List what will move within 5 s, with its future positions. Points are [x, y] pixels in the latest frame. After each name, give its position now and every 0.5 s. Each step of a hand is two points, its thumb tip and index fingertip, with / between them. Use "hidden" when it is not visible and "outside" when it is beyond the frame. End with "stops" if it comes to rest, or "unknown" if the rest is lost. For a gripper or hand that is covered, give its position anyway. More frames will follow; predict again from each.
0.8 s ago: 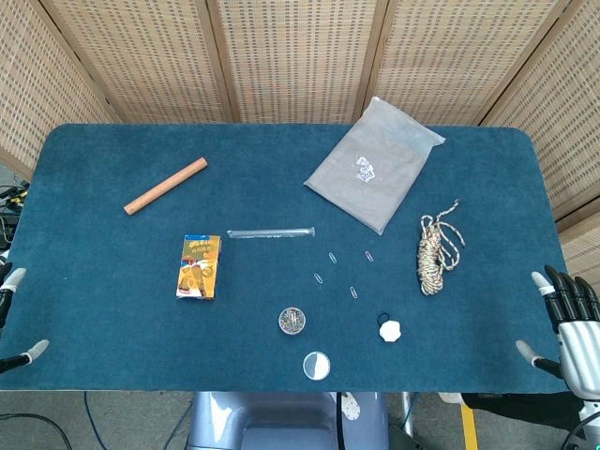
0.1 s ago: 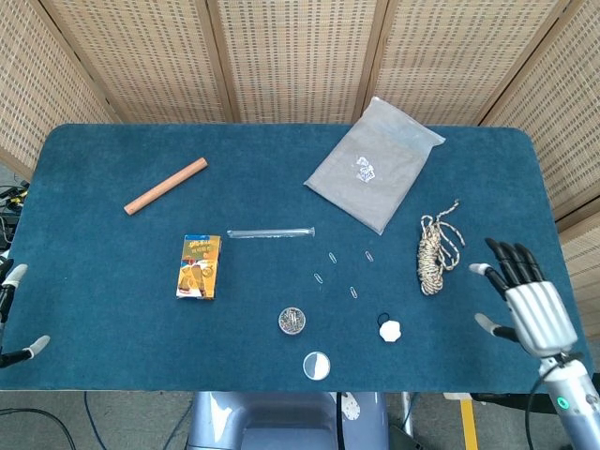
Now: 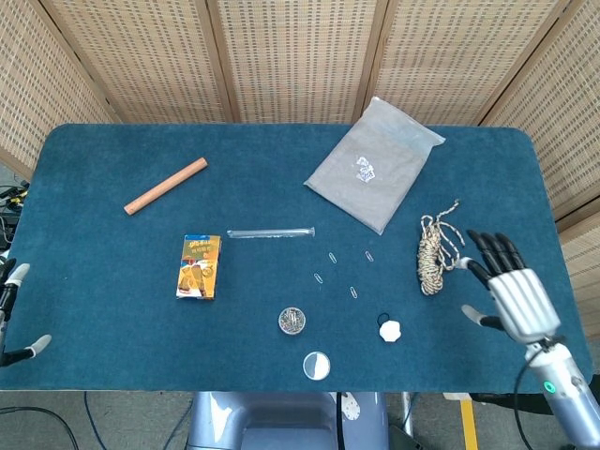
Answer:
left robot hand: [50, 337]/[27, 265] [56, 331]/[37, 261] [61, 328]/[44, 258] stops
right robot hand: [463, 307]/[457, 263] [409, 270]/[398, 249] [383, 255]/[372, 244] [379, 256]/[371, 245] [373, 260]/[366, 251] [369, 266]/[359, 249] [366, 269]/[357, 250] [364, 268]/[357, 254] [364, 268]/[359, 256] [363, 268]/[359, 257] [362, 263]/[359, 256]

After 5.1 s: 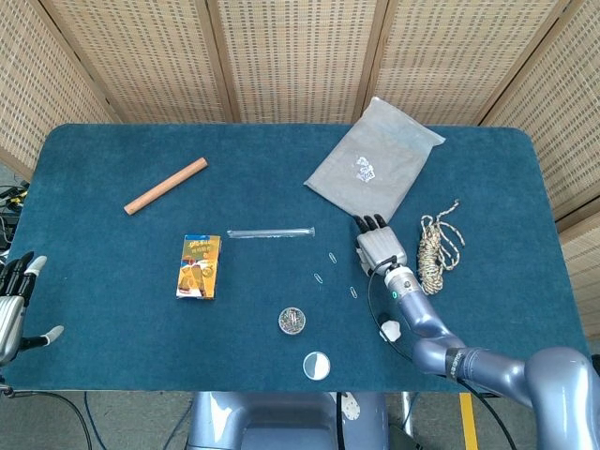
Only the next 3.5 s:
right robot hand: [362, 262]/[359, 255] [329, 286]/[322, 277] [297, 314]/[290, 307] [287, 318]/[280, 311] [283, 321]/[277, 314] [284, 320]/[277, 310] [339, 291]/[322, 262] [451, 305]/[444, 242]

